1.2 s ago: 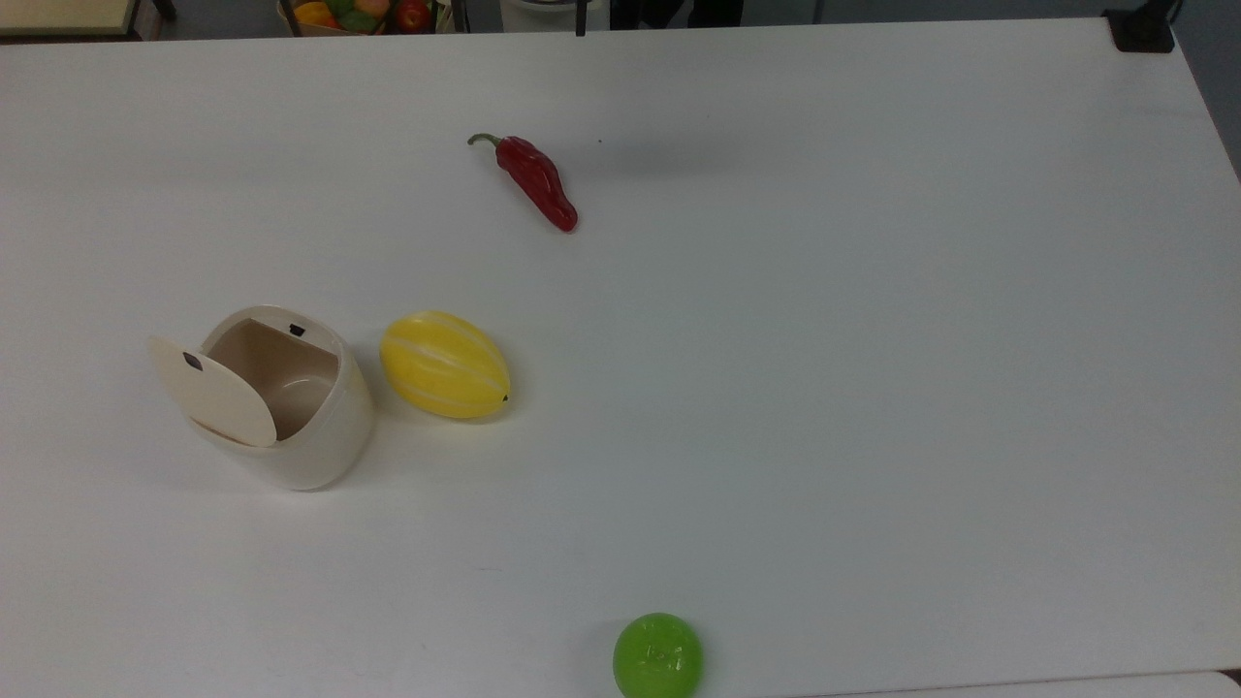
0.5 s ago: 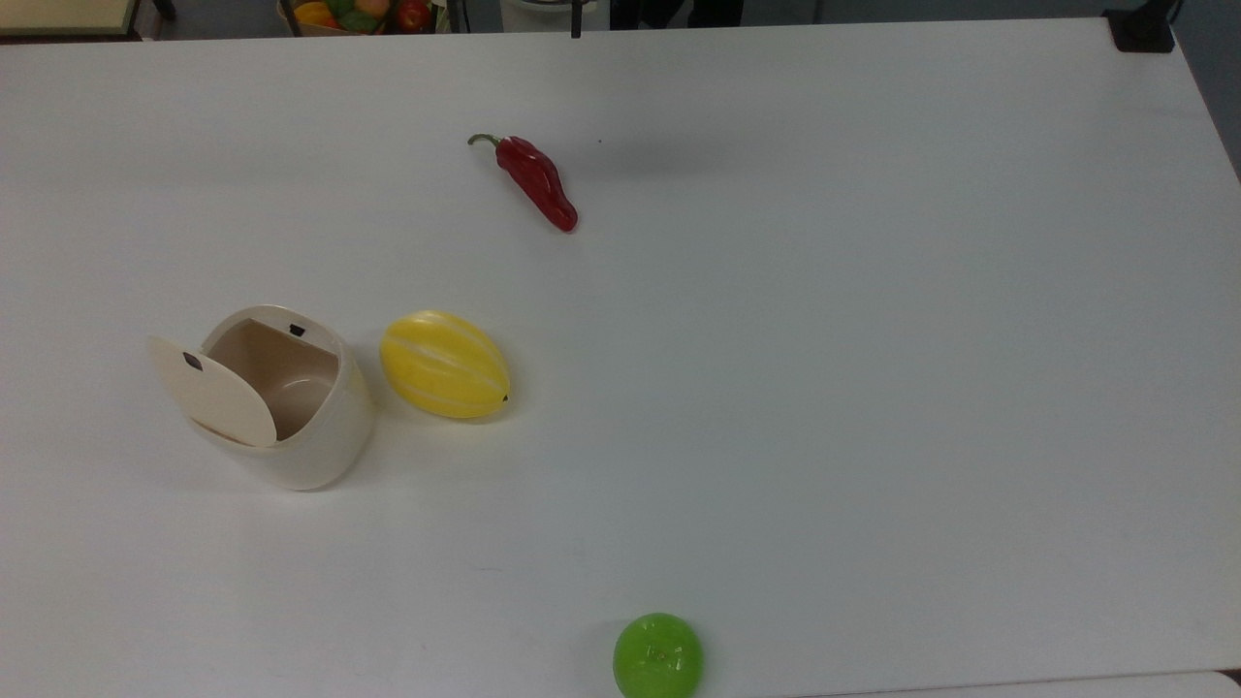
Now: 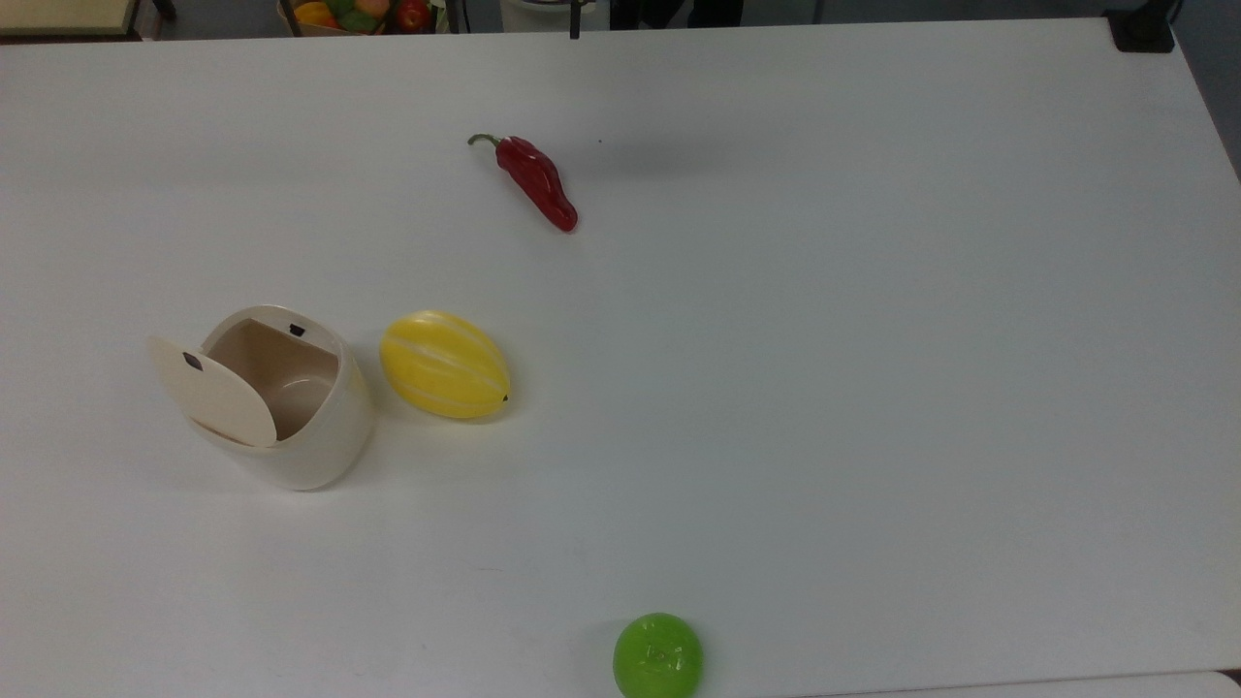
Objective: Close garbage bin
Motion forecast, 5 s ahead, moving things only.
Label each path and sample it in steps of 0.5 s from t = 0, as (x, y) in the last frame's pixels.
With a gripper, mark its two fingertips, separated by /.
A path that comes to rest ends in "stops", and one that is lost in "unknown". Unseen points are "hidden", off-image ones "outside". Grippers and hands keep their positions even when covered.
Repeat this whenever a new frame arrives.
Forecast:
cream garbage bin lid: (213, 392) (213, 392) (213, 392) (213, 392) (213, 392) (213, 392) (213, 392) (216, 390) (224, 385) (245, 375) (256, 372)
gripper: (461, 27)/(568, 31) (478, 40)/(527, 40) (490, 42)/(491, 42) (386, 107)/(387, 107) (246, 208)/(247, 208) (130, 295)/(131, 295) (104, 354)/(105, 354) (123, 377)/(124, 378) (198, 371)/(199, 371) (257, 340)/(257, 341) (287, 337)/(288, 337)

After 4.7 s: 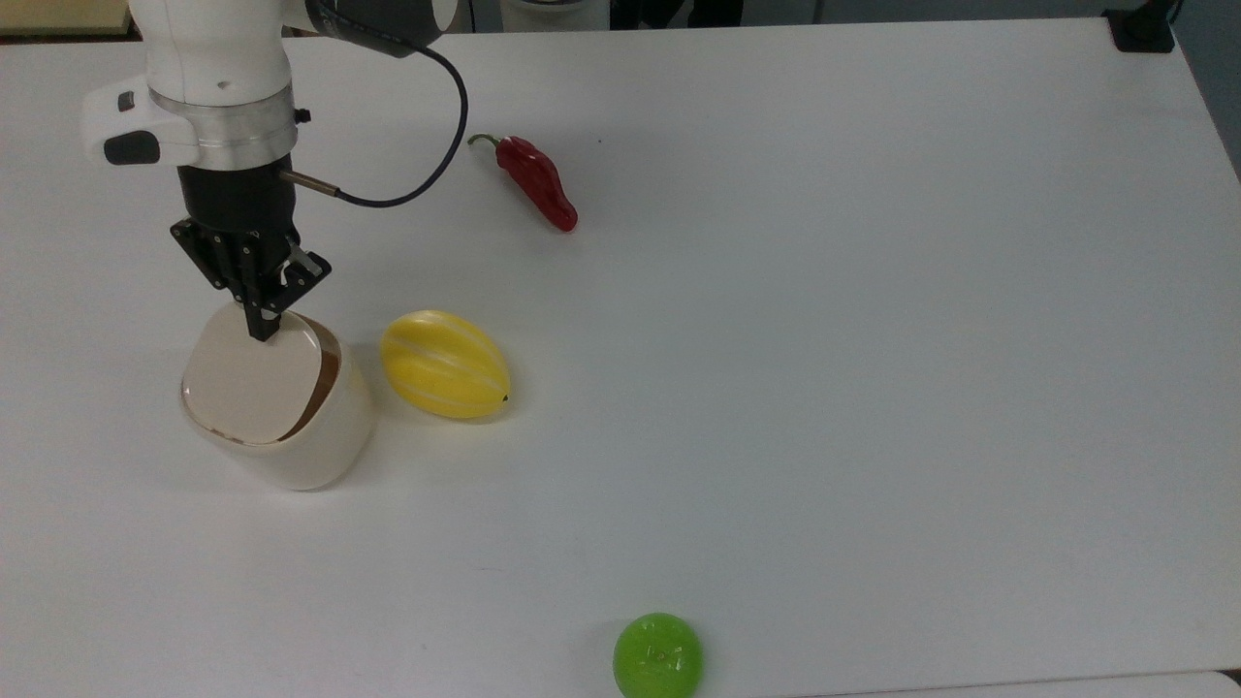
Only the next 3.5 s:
gripper: (265, 337)/(266, 337) (289, 337)/(290, 337) (288, 340)/(289, 341) (291, 342)/(291, 342) (291, 342)/(291, 342) (290, 341)/(290, 341) (328, 288)/(329, 289) (475, 174)/(476, 174)

